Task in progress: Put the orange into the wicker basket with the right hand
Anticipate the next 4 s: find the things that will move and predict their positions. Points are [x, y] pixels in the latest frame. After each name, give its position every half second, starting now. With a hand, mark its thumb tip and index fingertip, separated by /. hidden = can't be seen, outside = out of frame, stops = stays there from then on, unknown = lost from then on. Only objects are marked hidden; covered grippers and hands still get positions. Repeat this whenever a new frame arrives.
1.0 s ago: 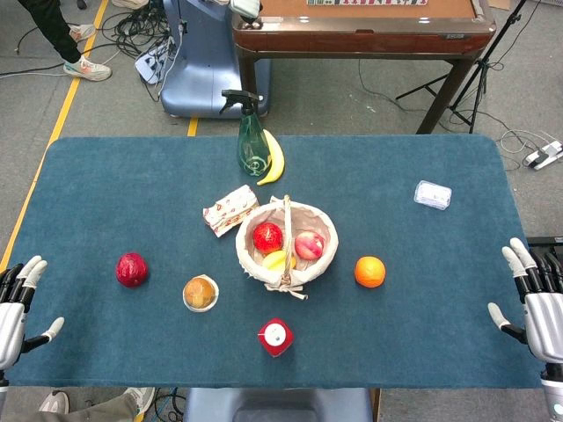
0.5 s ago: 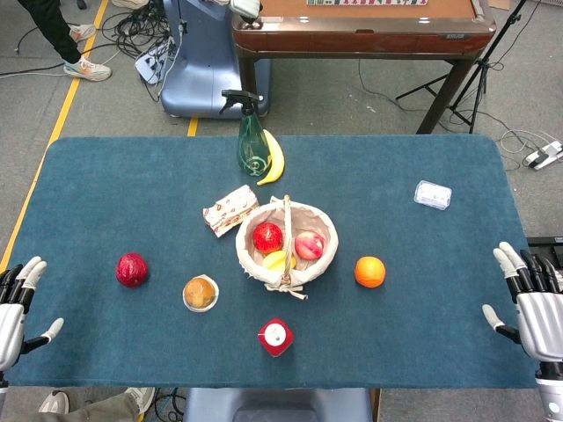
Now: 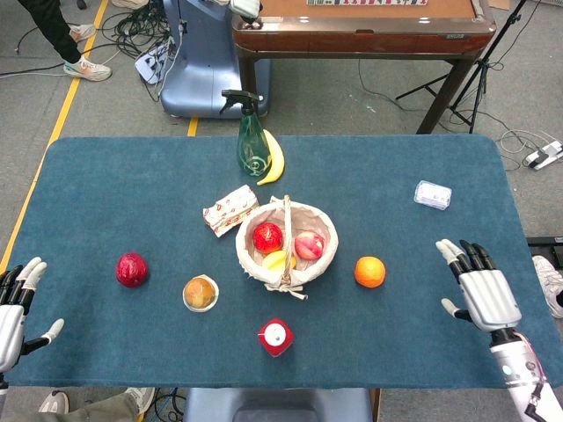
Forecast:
orange: [369, 272] [369, 272] [369, 271] [367, 265] [356, 245] [326, 242] [318, 240] [282, 239] [287, 239]
left robot hand: [62, 321]/[45, 264] [57, 323]/[40, 266] [54, 324]/[36, 267] [53, 324]/[34, 267] [52, 323]/[33, 267] [50, 324]/[32, 268] [50, 324]/[31, 267] [50, 324]/[31, 268] [55, 321]/[37, 264]
right robot hand: [443, 300]/[437, 244] [387, 287]/[369, 237] [373, 289]/[354, 245] [369, 282]/[355, 247] [359, 263]/[345, 225] [332, 260]/[318, 220] [329, 257]/[312, 215] [344, 258]/[325, 213] [412, 269]/[404, 220]

